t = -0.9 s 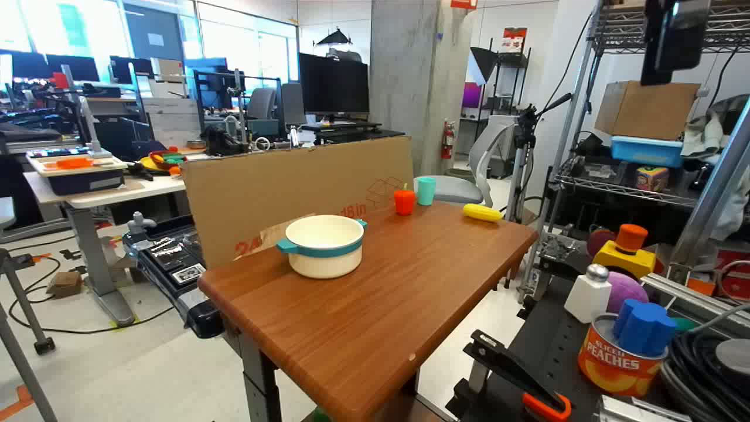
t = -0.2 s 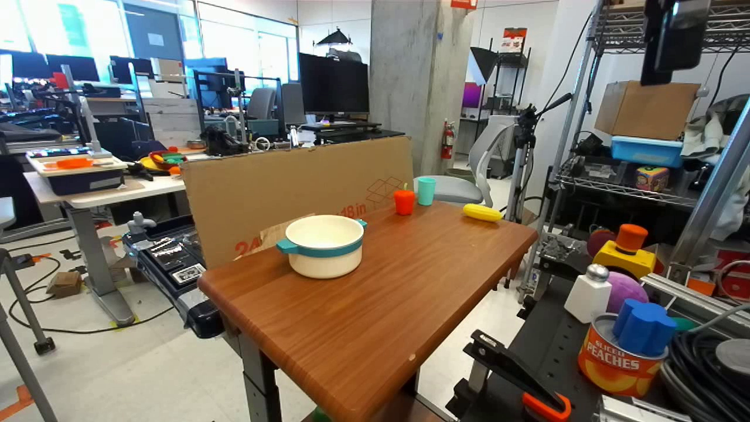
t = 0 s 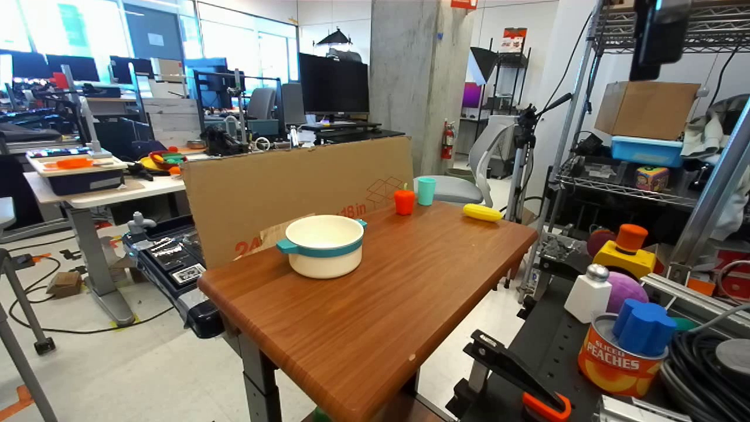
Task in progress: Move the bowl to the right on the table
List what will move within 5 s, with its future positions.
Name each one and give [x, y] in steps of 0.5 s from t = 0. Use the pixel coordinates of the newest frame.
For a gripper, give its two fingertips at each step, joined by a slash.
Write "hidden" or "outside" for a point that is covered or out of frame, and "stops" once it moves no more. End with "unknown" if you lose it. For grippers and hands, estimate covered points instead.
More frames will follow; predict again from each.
cream pot with teal handles: [323, 246] [323, 246] [323, 246] [323, 246] [323, 246] [323, 246] [323, 246] [330, 246] [356, 239] [398, 223] [440, 207]
gripper: [647, 79]/[663, 65] [523, 62]/[503, 55] [468, 92]/[440, 92] [422, 129]/[390, 134] [395, 156]/[363, 167] [380, 190]/[350, 206] [374, 209]/[347, 227] [373, 230]/[363, 237] [378, 212]/[371, 217] [430, 188]/[424, 193] [471, 184]/[465, 189]

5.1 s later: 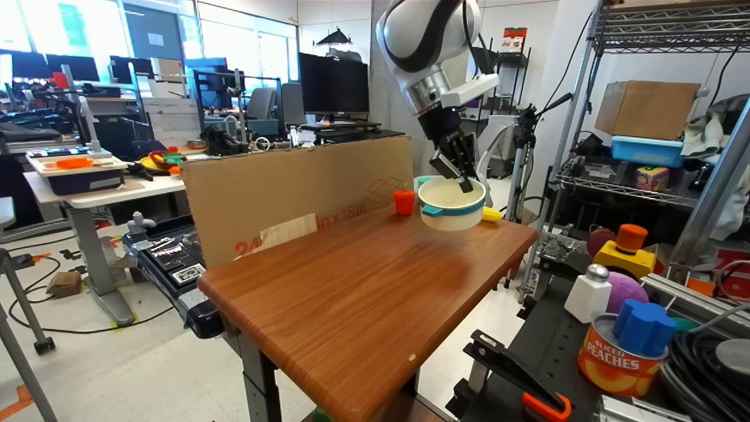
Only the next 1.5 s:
cream pot with teal handles: [451, 203] [455, 217] [458, 222] [459, 223]
gripper: [475, 185]/[469, 190] [481, 196]/[474, 202] [484, 196]/[472, 207] [476, 176]/[453, 197]

